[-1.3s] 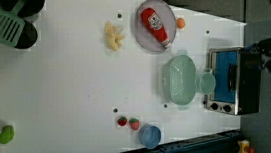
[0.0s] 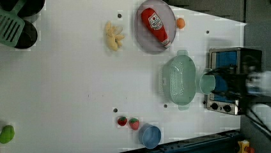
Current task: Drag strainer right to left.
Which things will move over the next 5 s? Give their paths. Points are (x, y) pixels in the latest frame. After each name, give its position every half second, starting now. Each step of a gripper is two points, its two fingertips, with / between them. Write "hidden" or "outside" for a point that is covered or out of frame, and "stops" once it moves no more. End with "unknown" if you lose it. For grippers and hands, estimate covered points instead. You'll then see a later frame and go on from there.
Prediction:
green oval strainer: (179, 80) (179, 80) (179, 80) (178, 81) (171, 83) (160, 83) (146, 86) (132, 86) (123, 83) (107, 83) (103, 83)
black robot gripper: (205, 74)/(211, 92) (182, 77)/(187, 94) (172, 77)/(175, 93) (169, 75)/(171, 91) (162, 77)/(164, 95) (150, 77)/(151, 96) (135, 78)/(136, 99) (117, 77)/(117, 98) (107, 72)/(107, 95) (91, 73)/(92, 95) (90, 79)/(93, 101)

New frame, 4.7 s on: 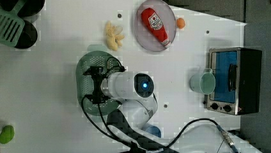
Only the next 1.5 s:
green oval strainer: (99, 83) (104, 83) stops
black robot gripper: (83, 74)/(85, 97) (102, 78)/(107, 100) (165, 63)/(172, 86) (254, 50)/(252, 75)

